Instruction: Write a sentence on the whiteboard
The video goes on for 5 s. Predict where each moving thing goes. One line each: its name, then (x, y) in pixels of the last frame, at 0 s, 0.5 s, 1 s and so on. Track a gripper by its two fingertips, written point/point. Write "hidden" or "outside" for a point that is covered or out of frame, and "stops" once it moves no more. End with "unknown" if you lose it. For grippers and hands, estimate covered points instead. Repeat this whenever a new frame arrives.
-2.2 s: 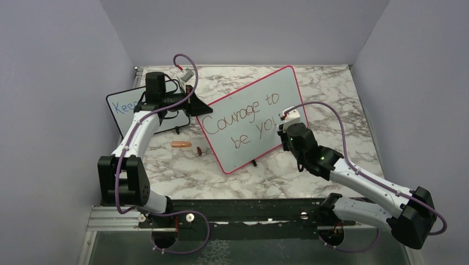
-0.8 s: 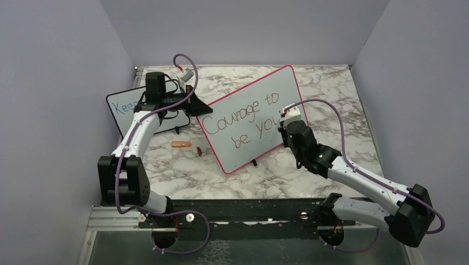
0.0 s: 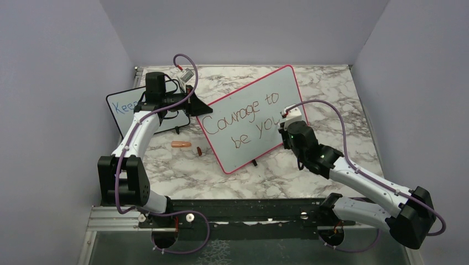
white marker pen: (283, 127) (283, 126) (283, 125) (283, 122) (282, 120) (284, 124) (285, 125) (291, 125) (289, 124) (289, 123) (298, 121)
robot's right gripper: (283, 132)/(285, 131) (285, 131)/(287, 130) (286, 128)/(288, 127) (286, 124)/(288, 124) (285, 121)/(287, 120) (286, 127)/(288, 127) (287, 129)/(289, 129) (292, 127)/(294, 127) (291, 126)/(293, 126) (291, 125)/(293, 125) (298, 122)/(300, 122)

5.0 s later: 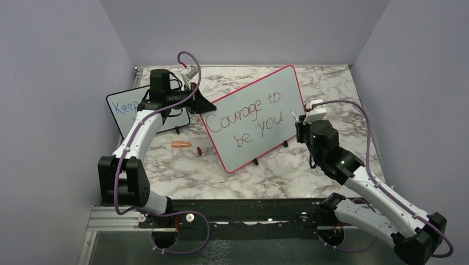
white marker pen: (298, 121) (306, 121) (311, 123) (314, 122) stops
robot's left gripper: (216, 107)/(216, 107) (211, 101)/(217, 103) (182, 95)/(201, 95) (167, 133)/(186, 126) (180, 152)/(190, 146) (193, 155)/(199, 152) (194, 153)/(200, 151) (191, 151)/(194, 150) (187, 150)/(191, 148) (184, 149)/(187, 146) (170, 159)/(175, 154)
robot's right gripper: (298, 122)/(300, 122) (307, 123)/(309, 123) (311, 125)/(313, 124) (315, 124)/(318, 124) stops

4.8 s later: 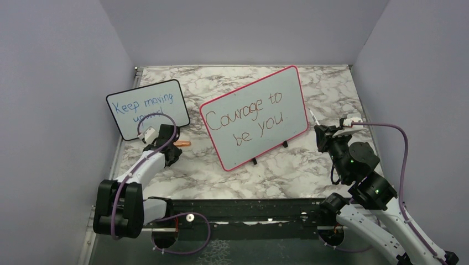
white marker pen: (316, 122) (316, 122) (316, 122) (316, 122) (306, 121) (297, 121) (281, 120) (260, 117) (249, 114) (243, 111) (241, 110)
red-brown marker cap: hidden hidden hidden (174, 153) (175, 146) (176, 140) (179, 128) (200, 109) (214, 99) (223, 96) (225, 96)
robot's left gripper: (172, 158)/(176, 153) (169, 158)/(175, 153) (171, 153)/(178, 149) (167, 153)/(173, 148) (170, 153)/(173, 151) (172, 146)/(173, 145) (177, 124)/(178, 123) (198, 104)/(199, 103) (217, 90)/(217, 90) (221, 92)/(221, 91) (222, 92)/(223, 91)
robot's right gripper: (318, 125)/(320, 124) (317, 125)/(320, 124) (318, 125)/(320, 124) (318, 125)/(320, 124) (318, 125)/(320, 124) (311, 126)/(313, 125) (284, 124)/(286, 123) (266, 119)/(267, 117) (250, 119)/(252, 118) (247, 117)/(249, 115) (246, 117)/(248, 116)

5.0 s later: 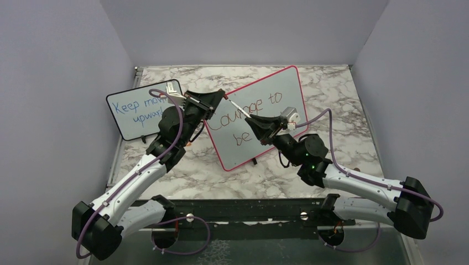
white marker pen: (241, 110) (240, 109) (241, 109) (244, 108) (245, 106) (245, 105) (257, 105) (283, 108) (326, 116) hidden (317, 150)
red-brown marker cap: (225, 96) (226, 97) (228, 97) (232, 96) (235, 95) (235, 93) (248, 93) (277, 97) (327, 105) hidden (321, 140)
robot's left gripper: (222, 92)/(222, 91) (224, 92)/(224, 91) (226, 93)/(226, 92) (227, 92)/(228, 91) (234, 93)/(234, 92) (236, 92)/(236, 91) (231, 101)/(231, 101) (206, 116)/(216, 112) (183, 116)/(202, 112) (164, 123)/(188, 118) (151, 132)/(175, 126)
robot's right gripper: (246, 117)/(248, 116) (246, 117)/(247, 116) (247, 116)/(249, 115) (247, 114)/(249, 113) (246, 111)/(247, 110) (248, 108)/(249, 107) (246, 114)/(248, 113) (283, 110)/(285, 109) (328, 120)/(330, 121) (320, 142)/(322, 143) (320, 141)/(330, 150)

